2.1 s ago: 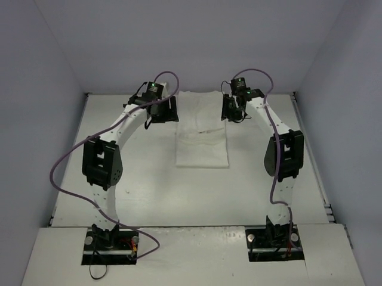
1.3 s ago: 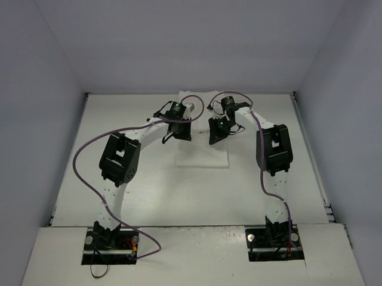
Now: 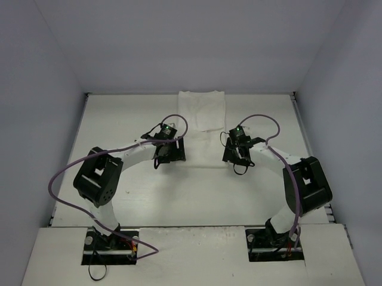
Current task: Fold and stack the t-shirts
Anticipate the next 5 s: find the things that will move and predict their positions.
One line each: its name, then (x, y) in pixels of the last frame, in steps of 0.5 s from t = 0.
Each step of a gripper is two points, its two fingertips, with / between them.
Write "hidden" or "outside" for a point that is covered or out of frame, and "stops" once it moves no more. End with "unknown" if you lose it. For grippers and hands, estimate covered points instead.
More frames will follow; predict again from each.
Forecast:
white t-shirt: (202, 130) (202, 130) (201, 130) (194, 140) (192, 151) (193, 151) (190, 157) (186, 158) (183, 154) (182, 145) (181, 140)
robot's left gripper: (170, 162)/(185, 160) (174, 162)/(183, 160) (178, 162)/(179, 162) (172, 176)/(174, 176) (154, 192)/(168, 188) (162, 190)/(173, 186) (171, 190)/(172, 189) (162, 205)/(164, 205) (157, 181)/(159, 180) (157, 151)/(159, 151) (157, 137)/(159, 137)
robot's right gripper: (226, 161)/(237, 163) (221, 162)/(231, 165) (221, 163)/(226, 165) (222, 174)/(223, 174) (215, 188)/(217, 188) (215, 188)/(216, 189) (215, 190)/(217, 190) (214, 203)/(216, 203) (209, 181)/(211, 181) (210, 151)/(212, 151) (207, 137)/(208, 137)

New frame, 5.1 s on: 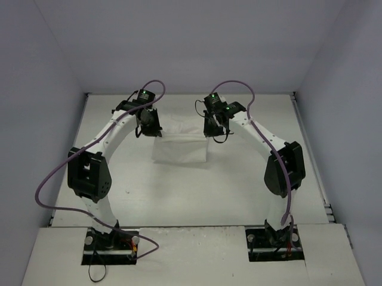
white t-shirt: (181, 139) (185, 135) (190, 131) (195, 127) (195, 127) (195, 131) (191, 145) (182, 169) (183, 169) (182, 168) (182, 164)
robot's left gripper: (158, 136)/(160, 136) (162, 127)/(163, 126) (161, 114)/(169, 112) (162, 106)/(172, 105) (169, 114)/(181, 119) (170, 118)/(181, 123) (165, 137)/(177, 142) (159, 149)/(171, 156) (165, 141)/(174, 152) (166, 145)/(171, 153) (166, 143)/(166, 145)
robot's right gripper: (207, 136)/(208, 136) (208, 129)/(209, 129) (215, 119)/(217, 119) (219, 97)/(226, 97) (217, 114)/(226, 109) (212, 125)/(219, 118) (205, 146)/(213, 140) (199, 172)/(210, 164) (205, 157)/(214, 146) (205, 162)/(211, 152) (207, 151)/(207, 150)

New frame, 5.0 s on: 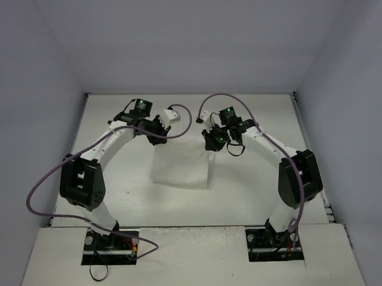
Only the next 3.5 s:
white t-shirt: (182, 164) (189, 147) (199, 138) (202, 137) (203, 136) (203, 134) stops
robot's left gripper: (165, 141)/(166, 143) (171, 134)/(172, 135) (170, 110)/(181, 118) (168, 98)/(183, 106) (188, 120)/(196, 124) (182, 118)/(196, 123) (104, 81)/(131, 79) (68, 145)/(97, 138)
robot's right gripper: (206, 149)/(207, 148) (210, 138)/(211, 137) (221, 127)/(223, 126) (222, 115)/(229, 112) (213, 123)/(214, 123) (216, 121)/(222, 119) (263, 75)/(293, 76) (286, 118)/(317, 124)

